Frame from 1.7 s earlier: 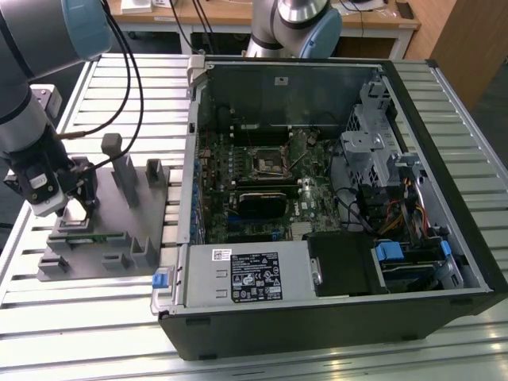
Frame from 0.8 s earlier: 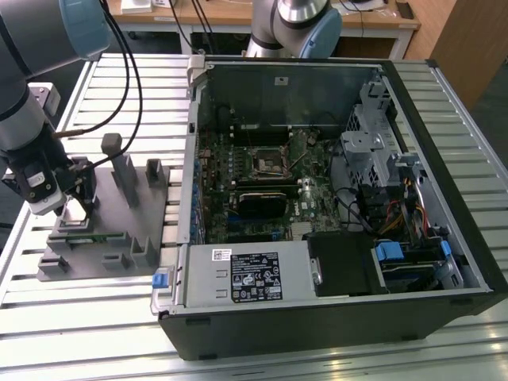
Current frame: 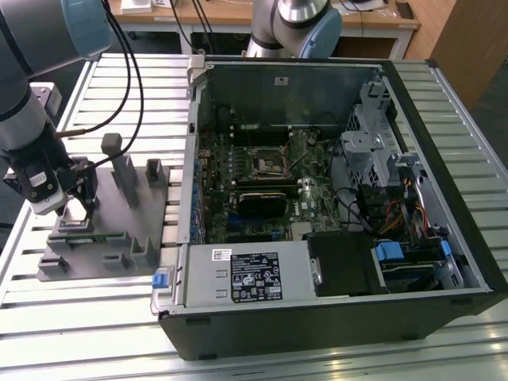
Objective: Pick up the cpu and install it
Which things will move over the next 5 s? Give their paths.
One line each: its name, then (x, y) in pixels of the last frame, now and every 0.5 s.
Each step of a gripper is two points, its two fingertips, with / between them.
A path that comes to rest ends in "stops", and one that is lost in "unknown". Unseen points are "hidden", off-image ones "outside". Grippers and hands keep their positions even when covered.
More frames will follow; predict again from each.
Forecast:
square silver CPU: (75, 212) (75, 212) (75, 211) (75, 211) (72, 206) (67, 198) (61, 190) (55, 180) (48, 170) (41, 160) (33, 148)
black two-finger gripper: (61, 214)/(90, 214) (62, 214)/(90, 213) (62, 214)/(90, 213) (63, 214)/(89, 213) (60, 210)/(86, 209) (54, 202)/(82, 201) (47, 194)/(77, 193) (40, 184)/(71, 183) (33, 174)/(64, 173) (26, 163)/(57, 163) (20, 151)/(50, 151)

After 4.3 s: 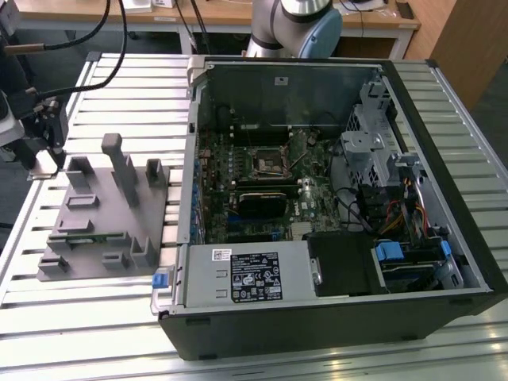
square silver CPU: (44, 164) (36, 152) (28, 141) (20, 129) (13, 117) (10, 110) (12, 106) (14, 102) (15, 98) (32, 98) (49, 98)
black two-finger gripper: (29, 168)/(60, 167) (22, 156)/(53, 155) (16, 144)/(46, 143) (9, 132)/(39, 131) (3, 120)/(31, 119) (0, 113)/(30, 112) (0, 109)/(31, 108) (0, 105)/(33, 104) (0, 102)/(34, 100) (17, 102)/(51, 100) (34, 102)/(68, 101)

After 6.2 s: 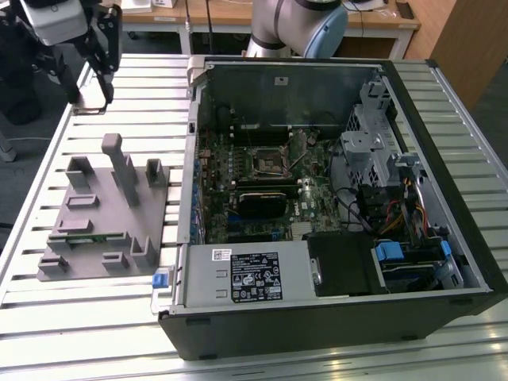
square silver CPU: (90, 99) (110, 100) (126, 100) (142, 101) (158, 101) (171, 101) (183, 101) (194, 101) (204, 98) (212, 95) (220, 93)
black two-finger gripper: (74, 102)/(109, 102) (93, 103)/(128, 103) (110, 103)/(144, 103) (125, 103)/(160, 103) (141, 104)/(175, 103) (154, 104)/(188, 103) (166, 104)/(199, 103) (179, 104)/(212, 103) (188, 101)/(221, 100) (196, 98)/(229, 97) (204, 95)/(237, 94)

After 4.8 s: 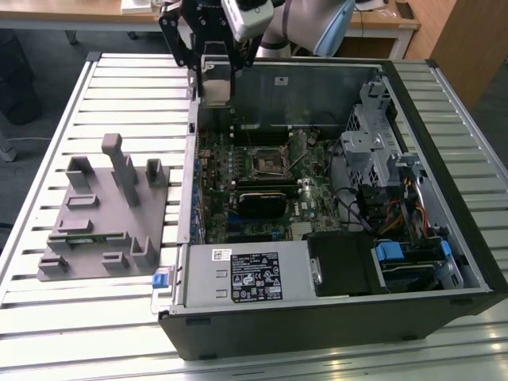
square silver CPU: (216, 94) (226, 92) (236, 91) (246, 90) (251, 90) (256, 90) (261, 90) stops
black two-finger gripper: (200, 96)/(233, 95) (210, 95)/(243, 94) (221, 94)/(252, 93) (231, 93)/(262, 93) (236, 93)/(267, 93) (241, 92)/(272, 93) (246, 92)/(277, 94) (248, 92)/(279, 94) stops

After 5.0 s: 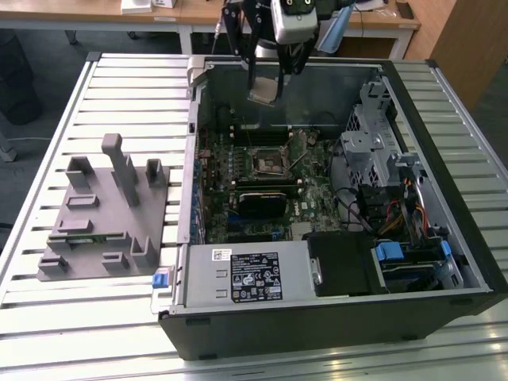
black two-finger gripper: (250, 89)/(279, 98) (251, 88)/(279, 99) (251, 87)/(279, 100) (252, 87)/(279, 101) (254, 86)/(278, 102) (255, 85)/(278, 103) (257, 85)/(278, 104) (258, 84)/(278, 104) (260, 84)/(278, 105) stops

